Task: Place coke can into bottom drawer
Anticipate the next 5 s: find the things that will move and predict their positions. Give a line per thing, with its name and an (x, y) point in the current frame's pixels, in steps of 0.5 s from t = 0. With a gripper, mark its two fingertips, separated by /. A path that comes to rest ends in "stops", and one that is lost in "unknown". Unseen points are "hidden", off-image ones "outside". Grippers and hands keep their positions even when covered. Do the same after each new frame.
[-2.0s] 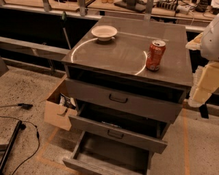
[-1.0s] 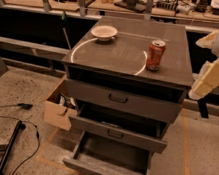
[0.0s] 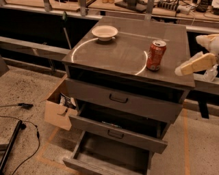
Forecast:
red coke can: (155, 55) (155, 55) (155, 55) (155, 55) (155, 55) (155, 55) (155, 55) (163, 53) (170, 59) (168, 66) (168, 73)
robot gripper with yellow fingers: (176, 72)/(197, 39) (173, 73)/(196, 42) (167, 73)/(193, 45) (159, 70)/(185, 45) (152, 69)/(176, 46) (149, 63)/(164, 49) (149, 59)/(159, 50) (156, 58)/(168, 48) (165, 66)/(176, 53) (163, 73)/(173, 59) (164, 80)/(173, 65)

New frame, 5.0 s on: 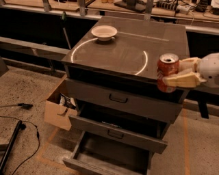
red coke can: (168, 73) (164, 97) (156, 124) (147, 142) (146, 142) (136, 145) (126, 149) (119, 152) stops
robot gripper with yellow fingers: (164, 80)/(173, 65) (159, 106)/(170, 90) (152, 133)/(164, 117) (142, 151)/(155, 133) (142, 151)/(155, 133) (132, 154)/(143, 136) (122, 158)/(132, 139) (115, 160)/(125, 142) (114, 157)/(124, 142) stops

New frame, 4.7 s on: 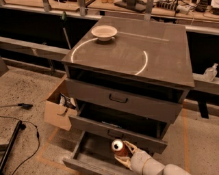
red coke can: (119, 149) (119, 151) (118, 152) (117, 153) (117, 154) (118, 155) (118, 154) (118, 153) (119, 153) (119, 154) (120, 155)
robot gripper with yellow fingers: (115, 156)/(124, 142) (114, 157)/(123, 143) (113, 159)/(122, 145) (113, 159)/(121, 147) (113, 160)/(121, 148) (114, 160)/(122, 149) (115, 159)/(123, 149) (115, 158)/(123, 148) (114, 159)/(124, 147) (113, 162)/(125, 146) (112, 164)/(126, 145)

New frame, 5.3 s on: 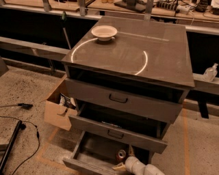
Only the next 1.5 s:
robot gripper with yellow fingers: (112, 168)/(130, 145) (116, 170)/(135, 147) (119, 171)/(140, 150) (126, 167)/(140, 154)

